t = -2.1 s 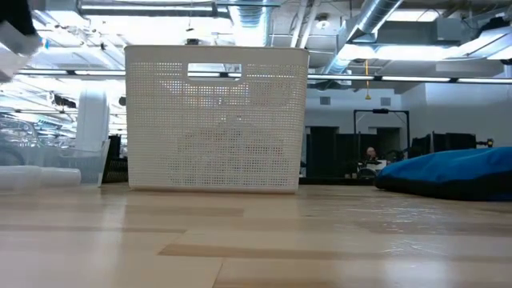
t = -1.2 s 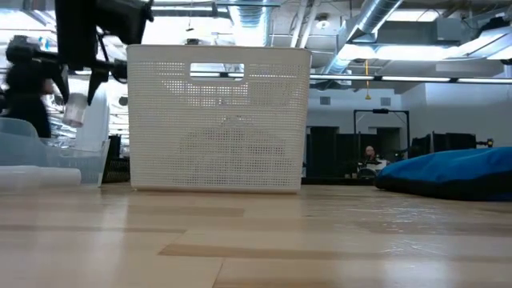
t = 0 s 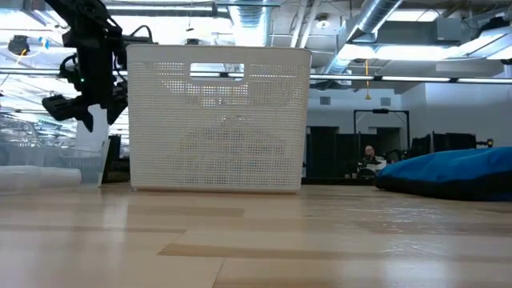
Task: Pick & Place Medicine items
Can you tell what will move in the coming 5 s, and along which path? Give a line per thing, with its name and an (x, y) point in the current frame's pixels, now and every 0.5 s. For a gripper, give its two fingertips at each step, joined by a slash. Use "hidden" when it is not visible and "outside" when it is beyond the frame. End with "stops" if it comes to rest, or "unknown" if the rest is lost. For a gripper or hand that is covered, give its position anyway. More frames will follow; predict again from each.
robot's left gripper: (92, 129)/(109, 123) (142, 57)/(152, 44) outside outside outside outside (98, 15)/(98, 15) (110, 31)/(110, 31) (105, 35)/(105, 35) (117, 54)/(117, 54) (120, 57)/(119, 57)

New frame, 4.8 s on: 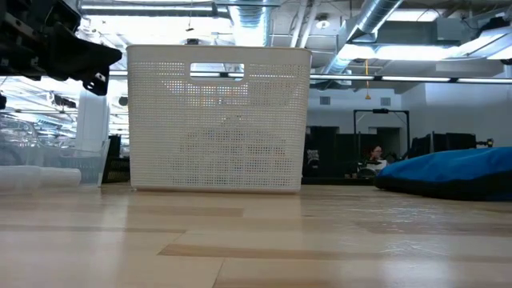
robot's right gripper: outside outside outside outside (407, 21)/(396, 31) (407, 60)/(399, 66) (405, 83)/(398, 88) (402, 90)/(396, 96) stops

